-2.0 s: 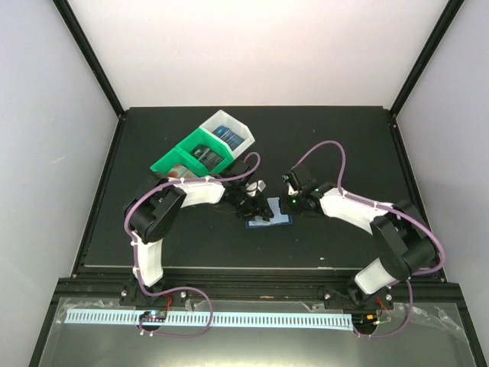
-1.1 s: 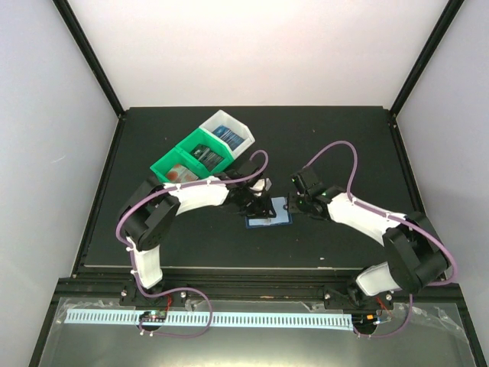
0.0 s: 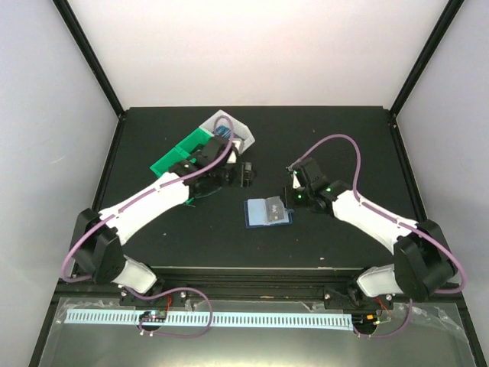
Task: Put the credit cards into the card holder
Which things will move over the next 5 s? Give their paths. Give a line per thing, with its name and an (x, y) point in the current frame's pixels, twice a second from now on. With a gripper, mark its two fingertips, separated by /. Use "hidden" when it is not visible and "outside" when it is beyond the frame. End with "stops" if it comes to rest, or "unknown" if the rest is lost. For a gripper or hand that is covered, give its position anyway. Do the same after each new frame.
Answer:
green and white card bins: (205, 156) (205, 156) (205, 156) (206, 159) (209, 165) (212, 171) stops
red credit card: hidden (183, 182) (183, 182) (184, 186) (189, 193) (196, 199) stops
robot's left gripper: (235, 172)/(255, 174) (186, 175)/(203, 176) (176, 176)/(188, 177) (179, 187)/(189, 188) (195, 204)/(205, 205) (189, 194)/(210, 198) (178, 195)/(199, 200) (178, 197)/(196, 202) (178, 195)/(195, 198) (181, 195)/(193, 198) (184, 192)/(195, 195)
robot's right gripper: (280, 197)/(289, 196) (266, 188)/(276, 187) (263, 184)/(274, 184) (263, 183)/(274, 183) (264, 175)/(275, 176) (257, 172)/(268, 174) (238, 175)/(252, 178) (231, 168)/(245, 173) (233, 174)/(245, 178) stops

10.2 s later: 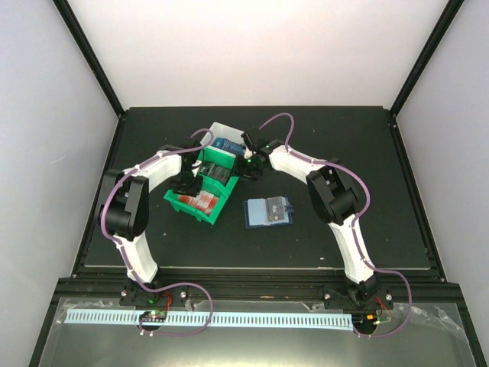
red credit card: (196, 200) (196, 200) (194, 200) (192, 199) (193, 193) (199, 178) (224, 171) (258, 169) (258, 171) (259, 174) (266, 192)
robot's left gripper: (185, 194)/(194, 195) (187, 194)/(193, 195) (182, 189)/(188, 190) (179, 187)/(182, 187) (178, 191)/(180, 191) (183, 177)/(183, 177) (237, 175)/(237, 175) (253, 167)/(254, 167) (250, 170)/(251, 170) (238, 186)/(249, 181) (248, 213)/(257, 213)
robot's right gripper: (232, 174)/(241, 177) (232, 174)/(241, 177) (232, 174)/(241, 177) (232, 174)/(241, 177) (232, 174)/(241, 177) (233, 160)/(248, 164) (251, 167)/(261, 169) (256, 175)/(258, 176) (258, 174)/(258, 175) (260, 175)/(261, 175) (274, 204)/(274, 204)

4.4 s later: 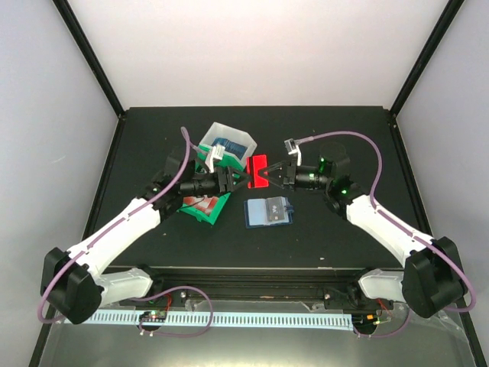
red credit card: (258, 171) (265, 190) (273, 208) (269, 205) (267, 204) (265, 206) (261, 206) (256, 207) (256, 205) stops
robot's left gripper: (241, 182)/(250, 177) (245, 211)/(255, 210) (247, 218)/(254, 218) (246, 214)/(250, 215) (244, 214)/(248, 214) (242, 215)/(247, 215) (237, 214)/(244, 215) stops
robot's right gripper: (259, 173)/(259, 173) (273, 199)/(273, 199) (272, 209)/(273, 209) (269, 205)/(269, 205) (267, 206)/(267, 206) (265, 207)/(265, 207) (261, 207)/(261, 207) (256, 208)/(256, 208) stops

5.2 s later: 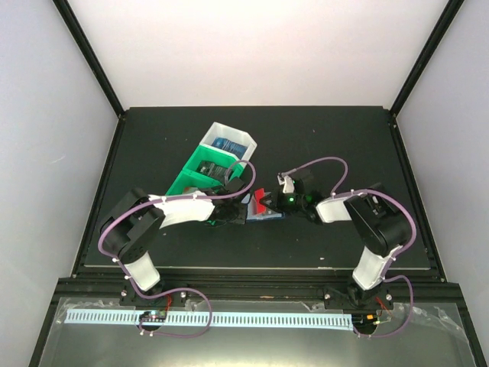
red credit card: (259, 201) (264, 197) (264, 196) (261, 198) (256, 204) (253, 205) stops
robot's left gripper: (237, 216)/(241, 216) (233, 213)/(244, 214) (247, 213)/(261, 209) (260, 209)/(262, 207) (252, 214)/(252, 214) (257, 209)/(257, 209) (256, 212)/(257, 211) stops
robot's right gripper: (260, 201)/(261, 201) (268, 196)/(268, 196) (264, 197)/(264, 197) (264, 200)/(264, 200) (266, 199)/(272, 200) (275, 203)/(286, 203) (277, 205)/(287, 205) (278, 206)/(286, 205) (278, 206)/(286, 205) stops

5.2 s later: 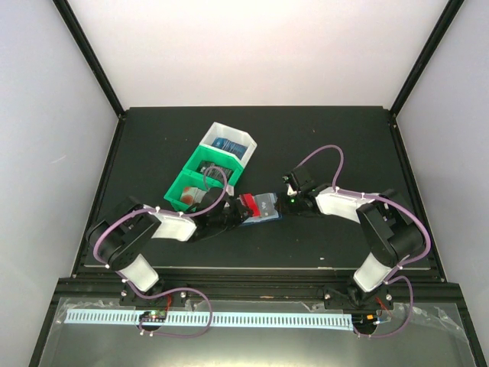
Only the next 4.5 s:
blue card holder: (258, 209) (257, 209) (257, 209) (254, 211) (251, 213) (244, 215) (243, 216) (244, 215) (247, 215) (249, 214)
red credit card: (250, 206) (255, 208) (259, 207) hidden hidden (250, 215) (245, 215) (247, 215) (254, 214) (258, 213)
robot's left gripper: (252, 212)/(252, 212) (257, 215)/(257, 215) (261, 214)/(262, 214) (259, 216)/(265, 212) (251, 218)/(265, 213) (241, 222)/(257, 218) (231, 222)/(251, 220) (231, 216)/(248, 215) (245, 217)/(260, 215) (250, 216)/(264, 215)
robot's right gripper: (275, 207)/(284, 208) (275, 207)/(284, 208) (275, 208)/(283, 208) (275, 208)/(283, 208) (275, 208)/(283, 208) (273, 209)/(281, 209) (272, 210)/(280, 210) (271, 215)/(279, 215) (265, 220)/(273, 220) (268, 217)/(276, 217)

